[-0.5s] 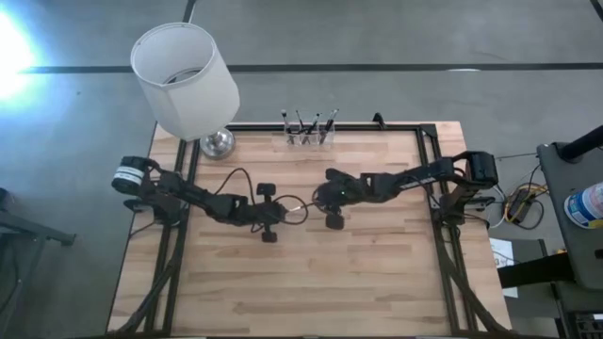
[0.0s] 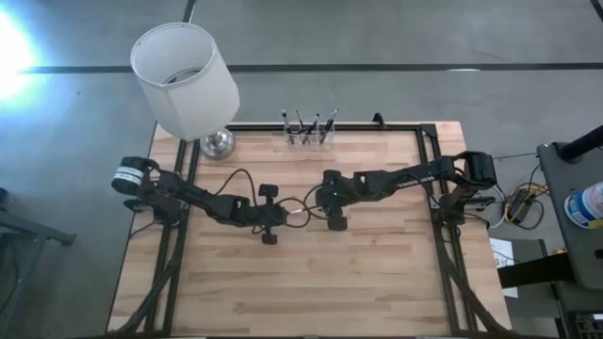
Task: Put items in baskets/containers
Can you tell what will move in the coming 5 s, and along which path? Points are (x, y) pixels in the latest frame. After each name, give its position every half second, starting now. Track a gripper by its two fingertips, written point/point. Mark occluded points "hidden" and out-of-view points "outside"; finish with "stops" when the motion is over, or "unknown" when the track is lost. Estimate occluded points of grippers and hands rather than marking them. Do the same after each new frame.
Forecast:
thin makeup brush: (304, 206) (307, 206) (309, 206) (308, 205) (307, 203) (305, 202) (300, 205) (297, 206) (297, 186) (295, 158) (292, 137)
robot's left gripper: (288, 213)/(288, 213) (290, 214)/(290, 214) (290, 211)/(290, 211) (282, 201)/(282, 201) (287, 201)/(287, 201) (291, 200)/(291, 207) (294, 197)/(294, 205) (296, 201)/(296, 206) (295, 184)/(296, 185) (288, 136)/(289, 137) (292, 114)/(292, 114)
robot's right gripper: (319, 209)/(318, 200) (317, 210)/(316, 204) (320, 208)/(320, 208) (314, 199)/(314, 199) (309, 203)/(309, 203) (309, 205)/(309, 204) (302, 210)/(302, 210) (301, 211)/(301, 211) (303, 205)/(305, 199) (327, 197)/(328, 194) (341, 193)/(341, 192)

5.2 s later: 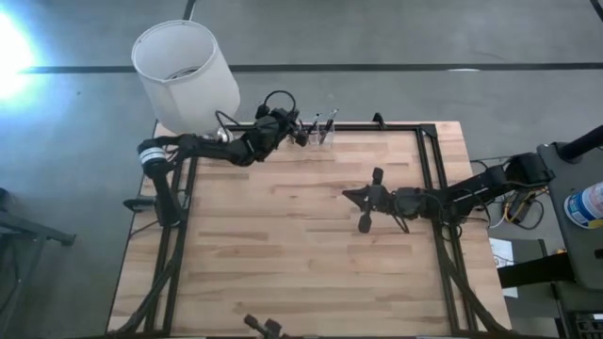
robot's left gripper: (295, 110)/(295, 111) (296, 113)/(297, 113) (295, 117)/(297, 118) (297, 122)/(299, 125) (280, 161)/(280, 161) (259, 180)/(259, 180) (250, 183)/(250, 183) (242, 175)/(242, 175) (235, 175)/(235, 175) stops
robot's right gripper: (342, 192)/(342, 192) (342, 195)/(342, 195) (341, 194)/(342, 194) (341, 194)/(342, 194) (347, 200)/(347, 200) (369, 183)/(369, 183) (377, 180)/(377, 180) (384, 172)/(385, 172) (387, 166)/(387, 166) stops

